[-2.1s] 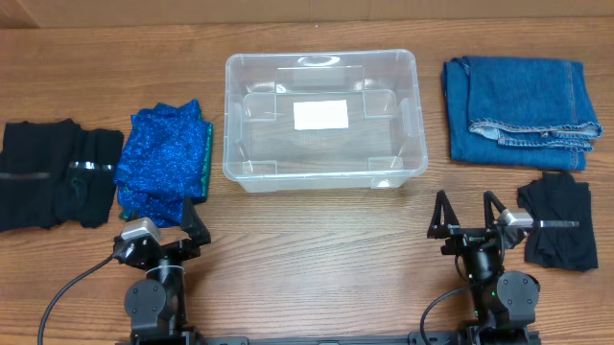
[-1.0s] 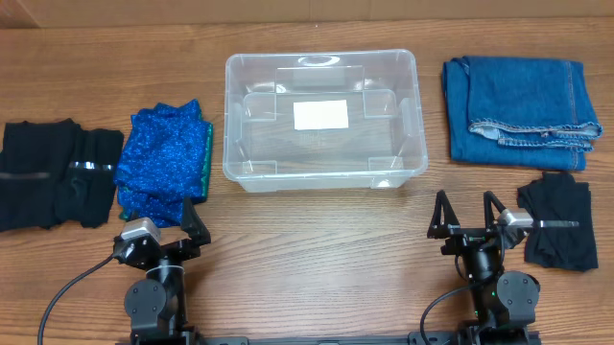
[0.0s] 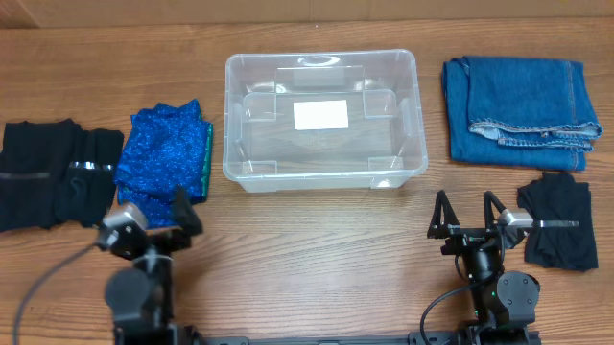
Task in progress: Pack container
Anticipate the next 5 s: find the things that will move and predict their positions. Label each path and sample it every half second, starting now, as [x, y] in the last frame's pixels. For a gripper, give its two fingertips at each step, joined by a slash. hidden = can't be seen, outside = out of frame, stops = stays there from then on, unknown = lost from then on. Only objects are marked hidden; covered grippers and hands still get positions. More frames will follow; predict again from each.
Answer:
blue sequined cloth: [164, 165] [164, 165] [164, 165] [164, 165] [164, 165] [165, 165] [170, 165] [178, 162] [161, 124] [187, 50] [268, 40]
left gripper: [125, 199]/[179, 189] [113, 132]/[140, 157] [127, 125]/[125, 157] [138, 137]/[132, 164] [147, 142]/[140, 164] [156, 146]/[149, 160] [161, 149]/[157, 157] [165, 149]/[162, 155] [152, 100]/[149, 105] [185, 32]/[181, 40] [278, 32]/[272, 42]

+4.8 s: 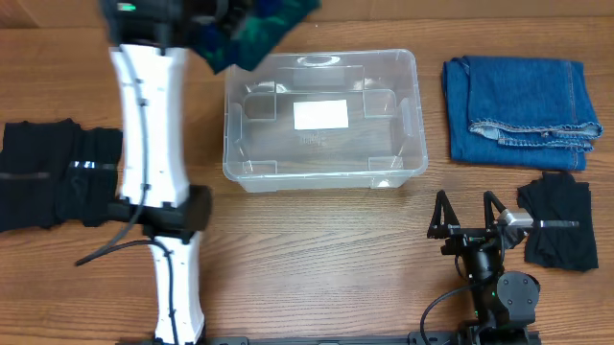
blue sequined cloth: [254, 21] [288, 69] [309, 71] [314, 75] [311, 89] [318, 113] [320, 122] [316, 120] stops
left gripper: [251, 11]/[246, 23] [319, 63]/[311, 71] [331, 79]/[321, 83] [336, 86]/[324, 89] [336, 94]/[324, 97] [337, 106]/[322, 110] [333, 106]/[316, 112] [334, 97]/[314, 106] [355, 97]/[337, 105] [358, 113]/[342, 119] [361, 104]/[342, 104]

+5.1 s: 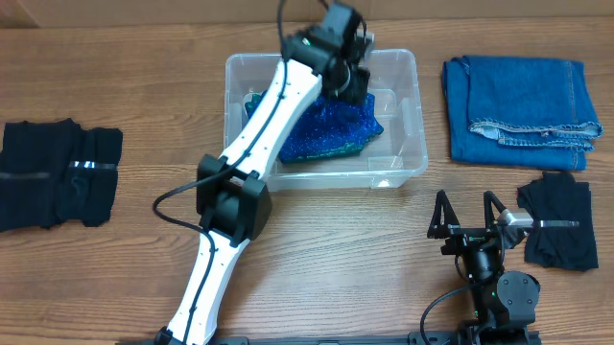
narrow black taped garment: [91, 177] [91, 177] [91, 177] [91, 177] [91, 177] [99, 170] [108, 162] [117, 153] [203, 11] [318, 107] [317, 152]
left gripper: [363, 101]/[342, 100] [243, 51]/[234, 65] [152, 34]/[152, 62] [137, 102]/[140, 132] [136, 146]/[138, 172] [142, 142]/[140, 169] [150, 127]/[143, 159] [157, 113]/[146, 148] [206, 21]/[192, 53] [312, 102]/[289, 121] [317, 143]/[293, 157]

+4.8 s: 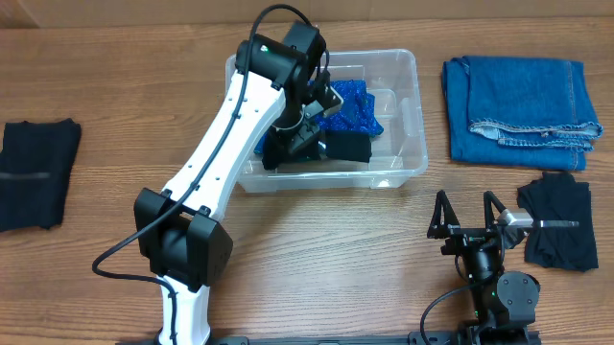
large black taped garment: [35, 174] [35, 174] [35, 174] [35, 174] [35, 174] [35, 174] [57, 156] [88, 120] [175, 46] [266, 42] [289, 84]
left gripper: [315, 140]/[292, 153] [320, 149]/[296, 163] [242, 88]/[232, 117] [105, 111]/[106, 143] [105, 123]/[106, 148] [97, 136]/[98, 156] [104, 109]/[103, 130] [123, 72]/[119, 93] [210, 26]/[198, 47] [306, 34]/[287, 52] [312, 62]/[293, 75]

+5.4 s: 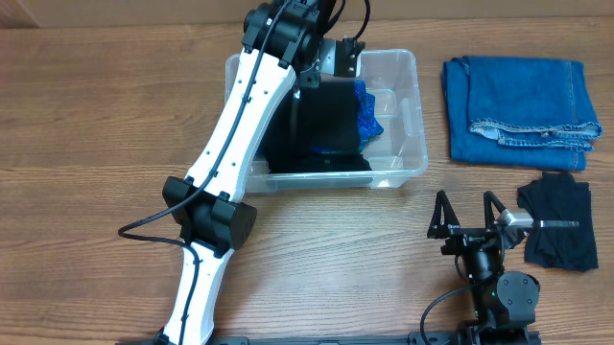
small black taped garment: [559, 221] [559, 221] [559, 221] [559, 221] [559, 221] [559, 221] [559, 221] [559, 221] [559, 221] [560, 220] [572, 194]
left gripper: [317, 84]/[297, 93] [310, 79]/[289, 91] [177, 20]/[179, 47] [146, 21]/[153, 46] stops
right gripper: [441, 192]/[488, 192] [441, 192]/[488, 192] [443, 190]/[490, 191] [470, 168]/[523, 175] [511, 175]/[553, 164] [573, 219]/[585, 182] [605, 251]/[604, 201] [595, 246]/[593, 203] [579, 223]/[574, 198] [571, 219]/[565, 200] [586, 195]/[581, 177]

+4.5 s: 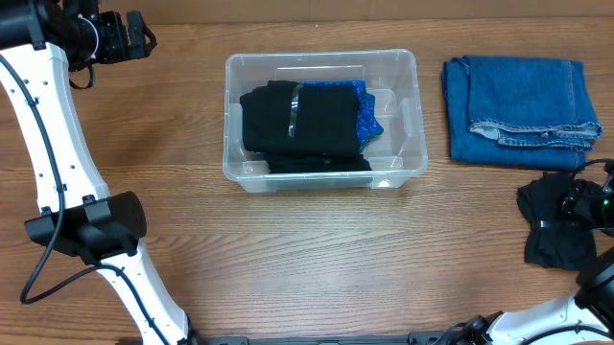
small black taped garment: [559, 221] [571, 195] [583, 169] [520, 140] [446, 113] [394, 100] [384, 114] [380, 121] stops
right gripper: [570, 220]/[564, 201] [585, 196]/[580, 178] [600, 172]/[596, 155] [536, 142]/[531, 124] [461, 116]/[454, 96] [419, 98]/[407, 74] [443, 99]/[419, 67] [469, 116]/[444, 76] [495, 147]/[482, 99] [520, 171]/[515, 118] [530, 147]/[523, 112]

